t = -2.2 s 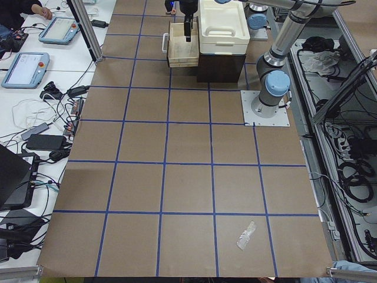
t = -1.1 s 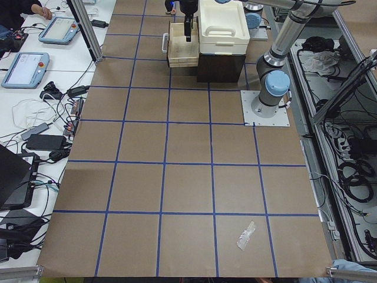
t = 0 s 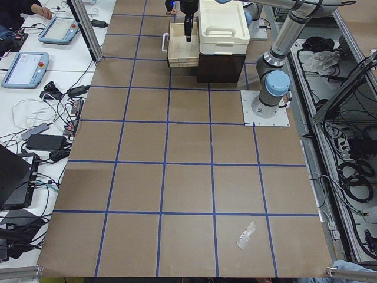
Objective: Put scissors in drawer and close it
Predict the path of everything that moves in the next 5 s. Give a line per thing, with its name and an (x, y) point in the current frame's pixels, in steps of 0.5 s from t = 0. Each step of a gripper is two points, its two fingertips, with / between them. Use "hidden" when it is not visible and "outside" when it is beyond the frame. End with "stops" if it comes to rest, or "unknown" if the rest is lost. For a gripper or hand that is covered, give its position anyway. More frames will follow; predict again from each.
robot's right gripper: outside outside (164, 2)/(175, 3) (166, 6)/(177, 7) (168, 7)/(177, 8) (170, 8)/(175, 8) (170, 7)/(174, 8) outside outside outside (161, 4)/(166, 4)

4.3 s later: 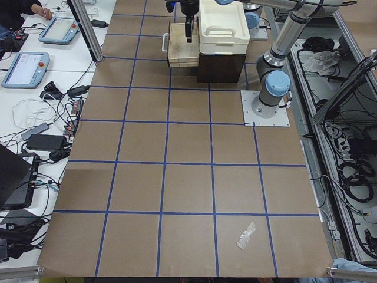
orange-handled scissors: hidden hidden hidden (173, 26) (176, 30) (178, 34) (180, 38) (182, 41) (182, 43) stops
robot's right gripper: outside (161, 1)/(165, 1) (164, 10)/(169, 10) (170, 25)/(175, 25) (174, 31)/(179, 31) (177, 34)/(182, 34) (180, 37)/(185, 37) (180, 41)/(185, 41) (180, 43)/(185, 43) (180, 44)/(185, 43) (176, 40)/(186, 40)

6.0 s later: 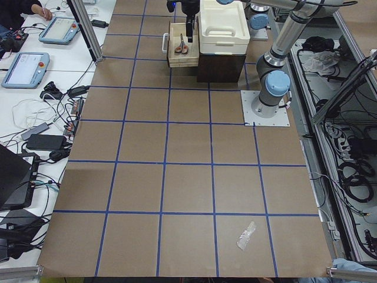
robot's left gripper: (190, 43)/(192, 31) (190, 43)/(192, 31) (190, 43)/(192, 31) (190, 43)/(192, 31) (190, 44)/(192, 32) (184, 46)/(185, 34) (162, 46)/(162, 35) (152, 46)/(152, 35) (155, 50)/(154, 40) (159, 53)/(158, 44) (163, 53)/(163, 45)

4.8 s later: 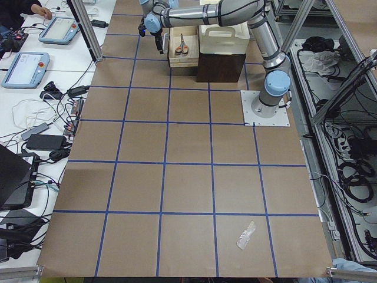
orange-handled scissors: (182, 46) (186, 46) (190, 46) (195, 45) hidden hidden hidden hidden hidden hidden hidden
wooden drawer with white handle: (184, 44) (188, 44) (194, 44) (199, 44) (203, 44) (207, 44) (211, 43) stops
robot's left gripper: (162, 54)/(162, 45) (166, 50)/(165, 42) (171, 49)/(170, 40) (176, 49)/(174, 40) (181, 50)/(179, 42) (186, 51)/(183, 42) (189, 51)/(187, 42) (192, 49)/(190, 41) (188, 49)/(186, 40) (177, 43)/(175, 33) (180, 27)/(178, 17)

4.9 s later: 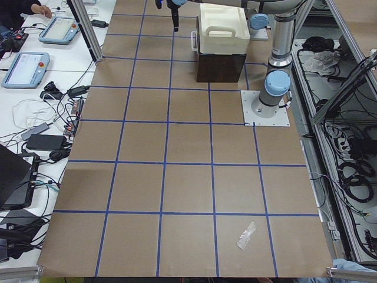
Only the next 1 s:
robot's left gripper: (177, 31)/(175, 21) (189, 29)/(186, 19) (185, 32)/(184, 21)

